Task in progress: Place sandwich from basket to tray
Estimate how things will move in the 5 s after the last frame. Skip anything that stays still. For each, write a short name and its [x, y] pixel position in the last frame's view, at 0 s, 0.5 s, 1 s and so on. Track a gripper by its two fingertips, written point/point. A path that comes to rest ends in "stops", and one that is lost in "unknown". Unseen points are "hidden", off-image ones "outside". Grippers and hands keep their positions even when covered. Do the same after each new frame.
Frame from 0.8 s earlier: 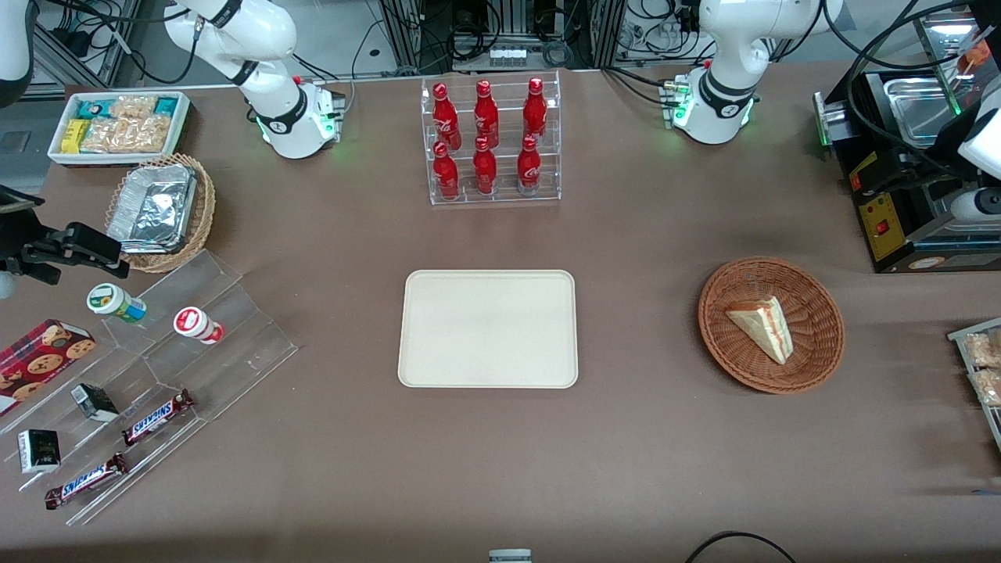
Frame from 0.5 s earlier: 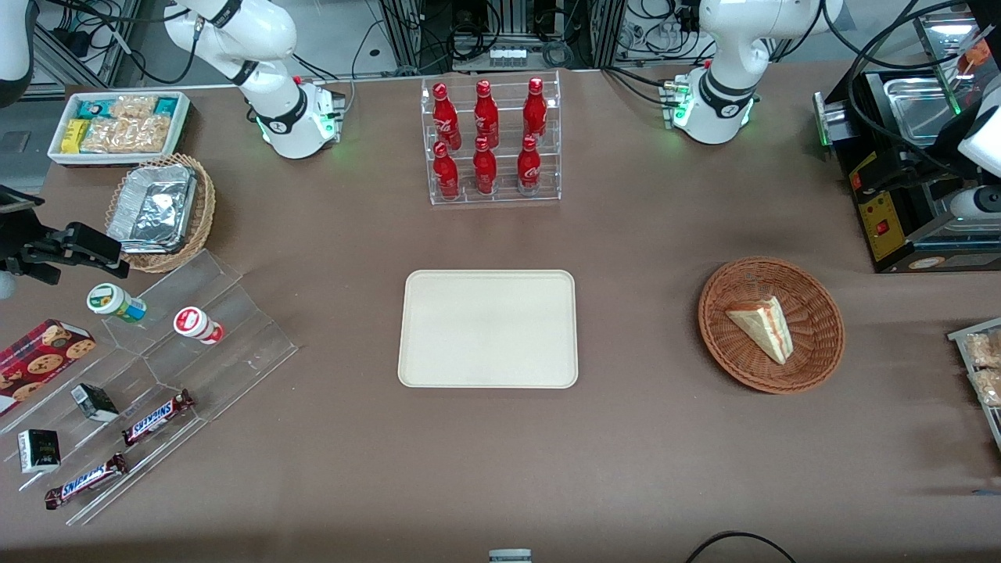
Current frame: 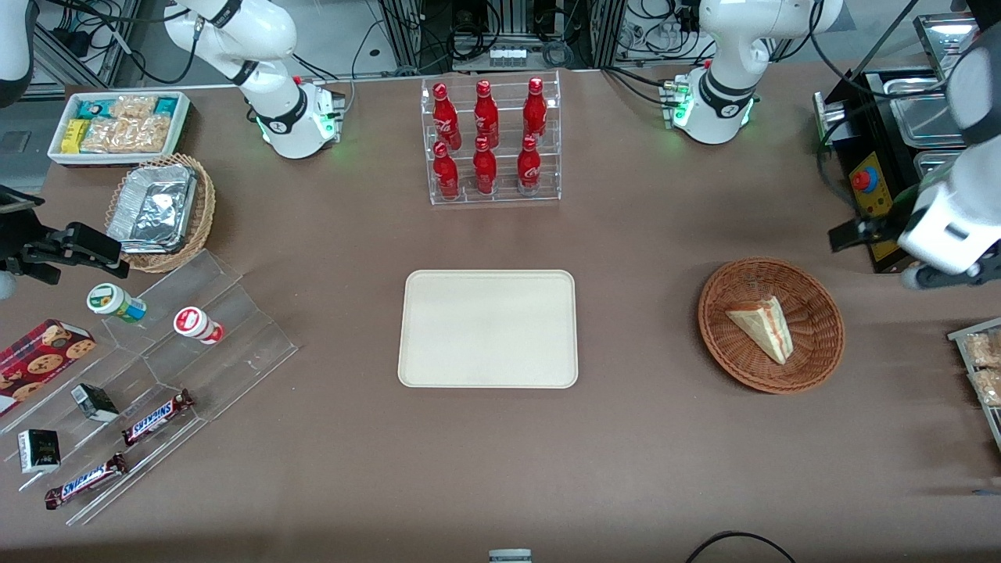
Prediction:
triangular sandwich: [763, 327] [763, 327] [763, 327] [763, 327] [767, 327] [759, 316] [713, 306] [631, 306] [569, 313] [547, 319] [540, 322]
gripper: [835, 246]/[895, 236] [802, 291]/[845, 266] [772, 311]/[801, 281] [754, 327]/[779, 298] [750, 324]/[769, 302] [763, 305]/[773, 294] [706, 288]/[714, 282] [623, 276]/[632, 273] [550, 284]/[560, 281] [541, 303]/[549, 301] [533, 309]/[541, 307]

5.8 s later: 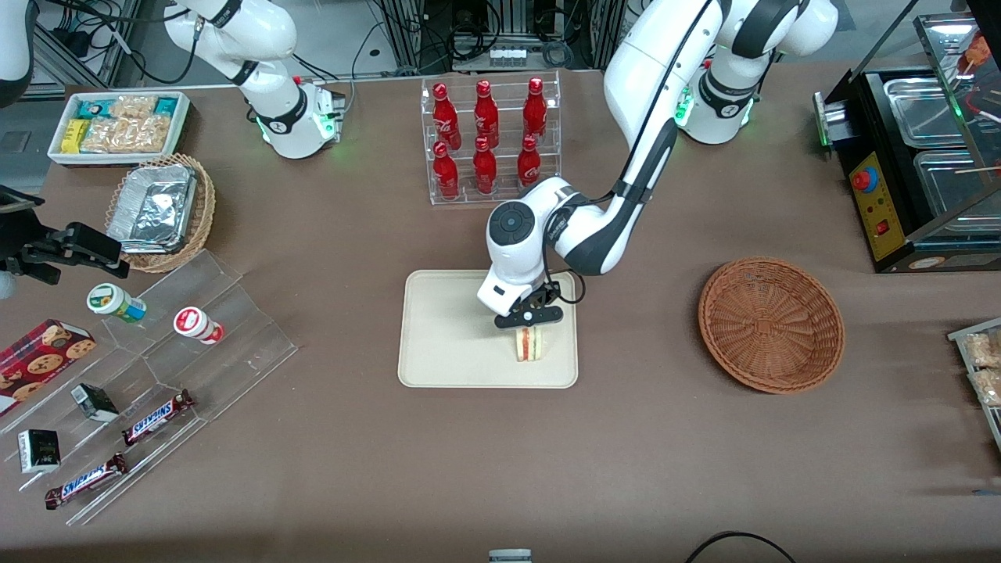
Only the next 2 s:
gripper: [523, 311]/[536, 309] [516, 306]/[559, 295] [596, 270]/[646, 245] [697, 258]/[754, 238] [831, 226]/[893, 217]

